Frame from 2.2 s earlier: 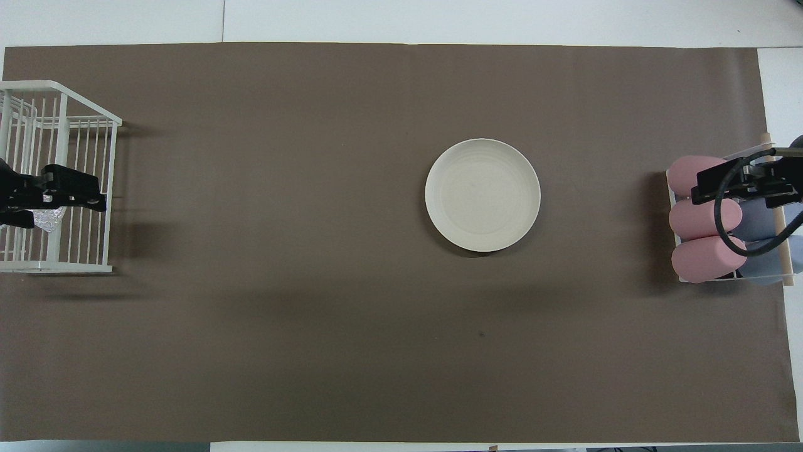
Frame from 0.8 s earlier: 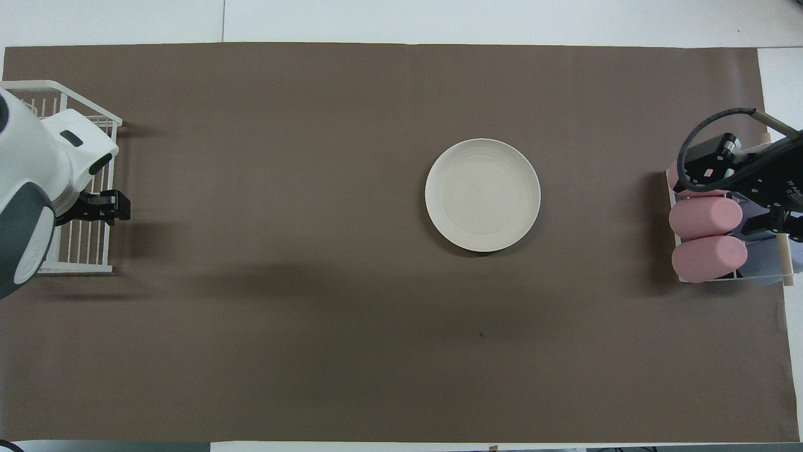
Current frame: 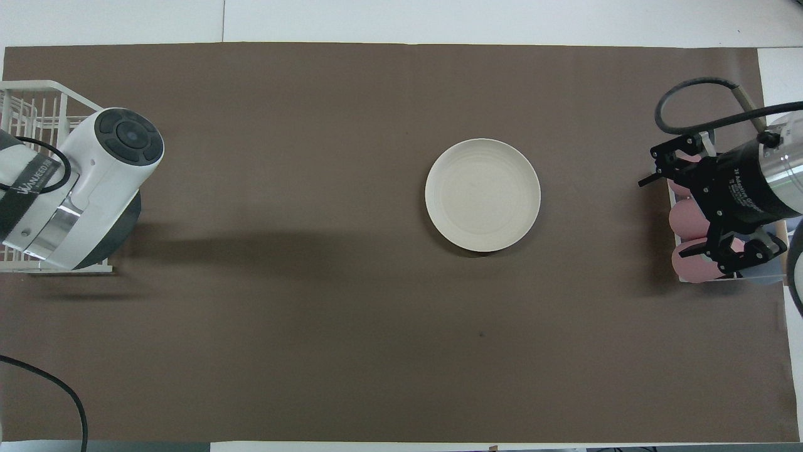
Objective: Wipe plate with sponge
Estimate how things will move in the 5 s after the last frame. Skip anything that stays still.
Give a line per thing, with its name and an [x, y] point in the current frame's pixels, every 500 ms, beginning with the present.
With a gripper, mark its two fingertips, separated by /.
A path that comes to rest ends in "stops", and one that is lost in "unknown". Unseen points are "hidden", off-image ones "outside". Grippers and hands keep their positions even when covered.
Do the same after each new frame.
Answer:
silver mesh sponge: hidden hidden hidden hidden [109, 195] [173, 196] [226, 227] [285, 278] hidden [326, 304] [326, 306]
robot's left gripper: [82, 215]/[13, 207] [68, 213]/[19, 206] [42, 206]/[39, 205] [49, 187]/[46, 187] [110, 184]/[107, 185] [144, 174]/[143, 175] [207, 232]/[207, 233] [258, 278]/[258, 278] [294, 302]/[294, 302] [300, 306]/[300, 306] [300, 307]/[300, 307]
robot's right gripper: [689, 246]/[650, 181] [669, 251]/[633, 185] [663, 260]/[629, 194] [642, 253]/[612, 185] [575, 264]/[553, 191] [499, 283]/[477, 211] [498, 285]/[476, 212] [450, 316]/[429, 245] [384, 335]/[368, 263] [363, 347]/[347, 277] [361, 361]/[345, 296]

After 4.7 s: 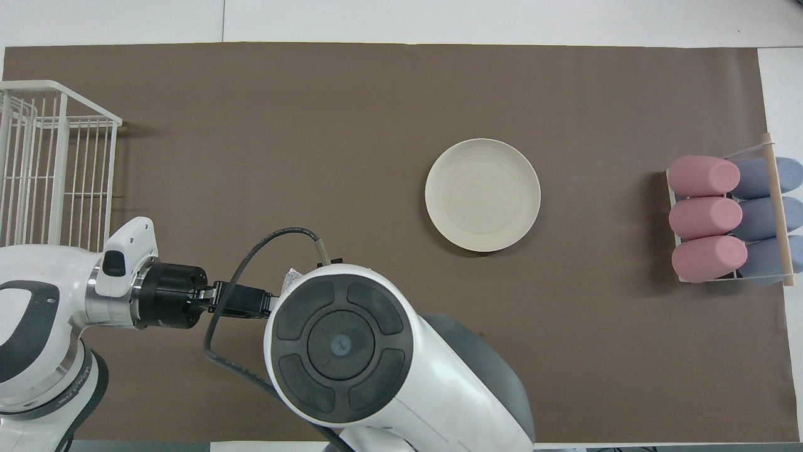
silver mesh sponge: [326, 304] [325, 309] [323, 315] [318, 322] [348, 309] [411, 264] [447, 236] [456, 228] [478, 216] [455, 222] [484, 212]
robot's left gripper: [300, 306]/[300, 307] [299, 309]/[300, 309] [298, 312]/[299, 312] [291, 320]/[291, 323] [274, 314]/[274, 323] [258, 316]/[250, 323] [215, 314]/[191, 317] [188, 278]/[148, 284] [191, 257]/[147, 266] stops
robot's right gripper: [355, 357]/[339, 290] [351, 352]/[341, 310] [336, 328]/[336, 327] [336, 329]/[335, 328] [373, 317]/[373, 316] [449, 245]/[448, 244] [467, 227]/[466, 226] [471, 221]/[470, 220] [508, 200]/[507, 199] [458, 222]/[457, 222] [503, 201]/[503, 200]

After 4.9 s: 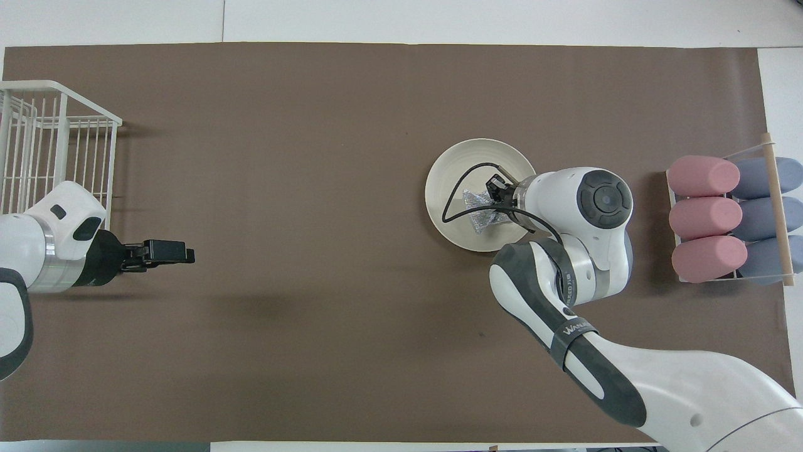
silver mesh sponge: [487, 211] [465, 217] [455, 221] [413, 228] hidden hidden hidden hidden hidden [303, 275] [261, 255]
robot's left gripper: [188, 255]/[144, 265] [188, 253]/[143, 264] [188, 247]/[144, 258] [206, 235]/[170, 256] [241, 221]/[225, 250] [262, 233]/[250, 252] [298, 264]/[286, 274] [299, 273]/[299, 273] [296, 273]/[296, 274] [278, 273]/[278, 274] [243, 248]/[241, 249]
robot's right gripper: [499, 202]/[499, 202] [484, 209]/[483, 208] [468, 214]/[468, 214] [434, 211]/[433, 210] [352, 274]/[352, 273] [350, 280]/[349, 279] [350, 280]/[349, 279] [350, 279]/[349, 278] [358, 274]/[354, 265] [463, 266]/[425, 215] [678, 242]/[607, 202]

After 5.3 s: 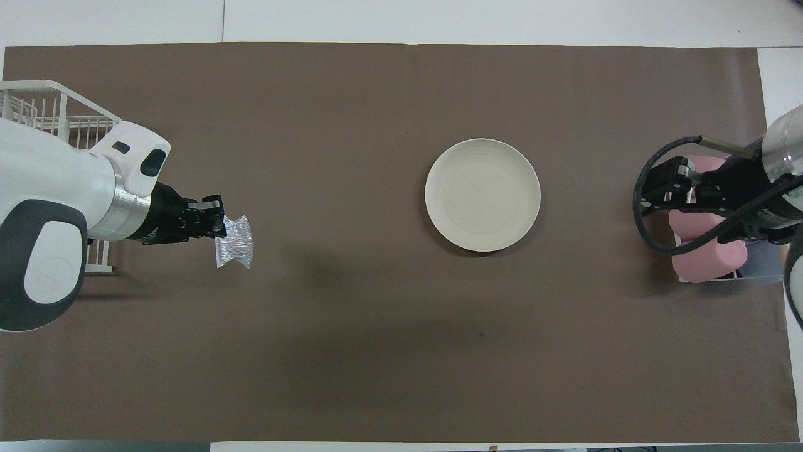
silver mesh sponge: [233, 242] [181, 254] hidden hidden hidden hidden hidden hidden hidden [35, 175] [35, 175]
robot's left gripper: [218, 230]/[217, 231] [148, 235]/[146, 235] [66, 218]/[64, 218] [28, 184]/[26, 184] [33, 172]/[32, 171] [37, 170]/[35, 170] [64, 171]/[16, 163] [85, 174]/[20, 170] [91, 165]/[19, 176] [78, 176]/[4, 203] [106, 191]/[37, 220]
robot's right gripper: [724, 230]/[647, 207] [756, 209]/[675, 218] [773, 203]/[694, 216] [779, 203]/[699, 215] [788, 202]/[709, 215] [802, 205]/[723, 215] outside/[730, 222] outside/[732, 225] outside/[728, 225] stops

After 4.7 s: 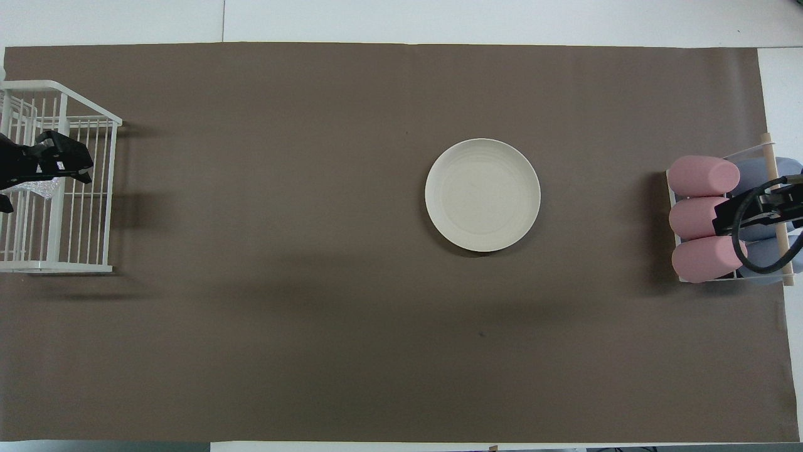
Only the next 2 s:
robot's left gripper: [88, 183]/[15, 212] [104, 191]/[36, 221] [77, 180]/[6, 210] [99, 195]/[27, 211] [103, 201]/[33, 210]

